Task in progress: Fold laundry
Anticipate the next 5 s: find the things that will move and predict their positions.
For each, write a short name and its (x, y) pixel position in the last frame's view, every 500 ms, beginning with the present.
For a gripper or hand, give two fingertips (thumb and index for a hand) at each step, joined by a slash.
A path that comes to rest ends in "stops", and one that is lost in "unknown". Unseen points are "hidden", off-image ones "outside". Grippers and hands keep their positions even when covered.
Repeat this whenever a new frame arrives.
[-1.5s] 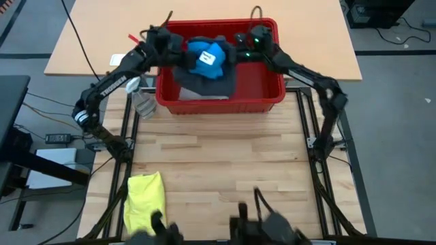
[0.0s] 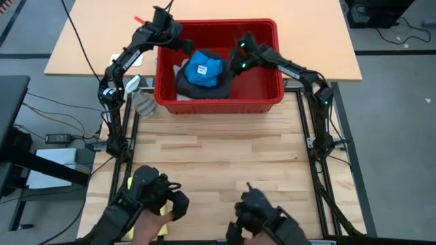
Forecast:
yellow cloth: (145, 205) (145, 205) (145, 205) (145, 205) (145, 205) (145, 205) (145, 205) (152, 204) (176, 199) (184, 193) (184, 193)
hand on the left: (173, 215)/(157, 202) outside outside (186, 227)/(177, 216) (178, 214)/(163, 203) outside outside outside outside outside outside
hand on the right: (243, 239)/(253, 227) (239, 234)/(251, 222) (235, 230)/(248, 218) (234, 234)/(248, 224) outside outside outside outside outside outside outside
robot's left gripper: (187, 46)/(194, 48) (185, 52)/(193, 55) (202, 64)/(207, 70) (196, 62)/(201, 65) (192, 41)/(196, 43) (189, 106)/(194, 110) (164, 171)/(169, 174) (165, 193)/(171, 195) (208, 181)/(212, 184) (214, 160)/(218, 164) (168, 181)/(182, 187)
robot's right gripper: (218, 74)/(222, 72) (209, 61)/(213, 57) (215, 57)/(219, 56) (216, 65)/(221, 64) (217, 74)/(222, 71) (221, 95)/(224, 90) (229, 127)/(231, 121) (240, 137)/(243, 132) (240, 137)/(243, 132) (243, 138)/(245, 132) (243, 158)/(246, 153)

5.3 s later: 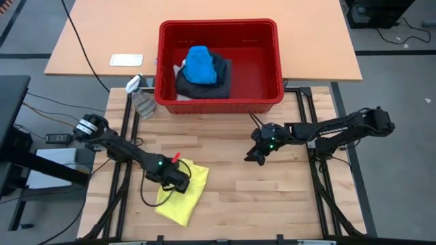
yellow cloth: (183, 193) (191, 194) (209, 176) (218, 172) (222, 169) (221, 150) (215, 110) (208, 79) (202, 69) (201, 70) (200, 72)
hand on the right: outside outside outside outside outside outside outside outside (240, 214)/(254, 202) (245, 205)/(260, 194) outside
robot's left gripper: (164, 181)/(179, 187) (177, 186)/(184, 188) (199, 174)/(200, 174) (205, 172)/(206, 172) (212, 167)/(212, 166) (214, 158)/(215, 158) (220, 123)/(220, 123) (197, 65)/(198, 65) (191, 71)/(193, 71) (188, 58)/(194, 58) (185, 56)/(188, 66)
robot's right gripper: (244, 160)/(247, 155) (244, 158)/(247, 153) (245, 155)/(248, 151) (247, 159)/(251, 155) (235, 163)/(239, 158) (225, 162)/(225, 162) (221, 127)/(221, 126) (215, 66)/(215, 66) (218, 61)/(222, 61) (226, 47)/(230, 47) (231, 79)/(232, 74)

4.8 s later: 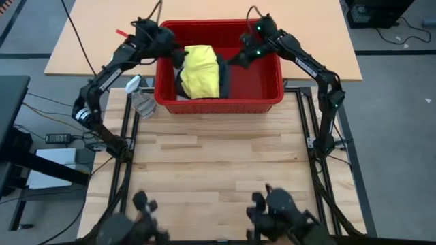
yellow cloth: (200, 72) (200, 72) (200, 72) (199, 52) (199, 41) stops
dark gray garment: (204, 76) (204, 76) (204, 76) (203, 60) (202, 50) (202, 46) stops
light gray garment: (200, 81) (200, 81) (200, 81) hidden hidden hidden (198, 54) stops
red plastic bin: (219, 66) (219, 66) (219, 66) (217, 51) (216, 41) (215, 37) stops
robot's left gripper: (182, 46)/(189, 52) (188, 96)/(188, 102) (194, 118)/(194, 118) (190, 79)/(190, 80) (191, 63)/(191, 63) (190, 68)/(190, 68) (200, 116)/(200, 116) (198, 153)/(198, 153) (200, 153)/(200, 153) (193, 151)/(193, 151) (186, 149)/(186, 149)
robot's right gripper: (226, 62)/(228, 60) (239, 97)/(239, 93) (245, 116)/(245, 115) (244, 78)/(244, 78) (254, 59)/(254, 59) (241, 69)/(241, 69) (237, 95)/(237, 95) (253, 123)/(253, 122) (265, 131)/(265, 130) (266, 134)/(266, 134) (270, 134)/(270, 134)

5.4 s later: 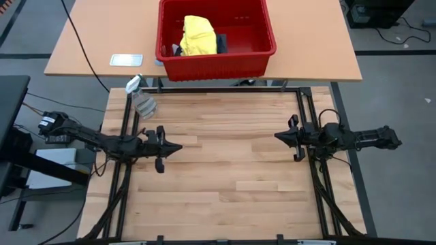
robot's left gripper: (183, 147)/(183, 148) (181, 146)/(181, 146) (180, 146)/(180, 146) (176, 144)/(176, 144) (173, 145)/(173, 145) stops
robot's right gripper: (274, 134)/(274, 134) (276, 137)/(276, 137) (274, 141)/(274, 141) (274, 143)/(274, 143) stops

